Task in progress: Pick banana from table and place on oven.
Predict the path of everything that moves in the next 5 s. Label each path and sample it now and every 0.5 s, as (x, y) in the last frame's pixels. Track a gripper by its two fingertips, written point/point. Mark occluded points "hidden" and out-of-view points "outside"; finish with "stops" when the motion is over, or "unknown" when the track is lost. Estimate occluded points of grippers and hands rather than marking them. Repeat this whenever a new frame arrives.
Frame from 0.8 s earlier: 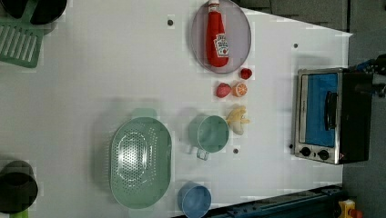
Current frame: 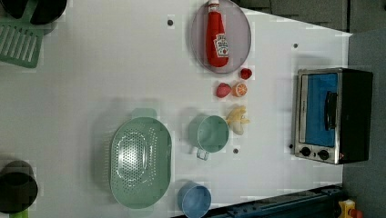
peeled toy banana: (238, 119) (238, 119) (238, 119) (238, 119) (238, 119) (246, 115) (261, 107) (301, 105) (359, 107) (375, 111) (370, 115)
black robot gripper: outside (303, 115)/(320, 140) (280, 110)/(296, 131) (244, 114)/(260, 132) (232, 119)/(245, 132) (237, 117)/(248, 127) (252, 110)/(262, 119) (295, 107)/(304, 116) (354, 106)/(364, 115) (369, 112)/(379, 121) (363, 119)/(373, 127)

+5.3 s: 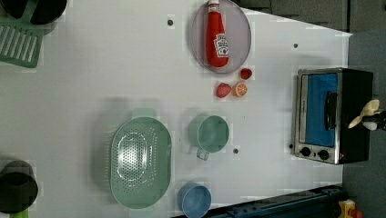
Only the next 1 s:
peeled toy banana: (368, 115) (362, 116) (360, 117)
black robot gripper: (361, 120)/(372, 127) (366, 114)/(381, 132) outside

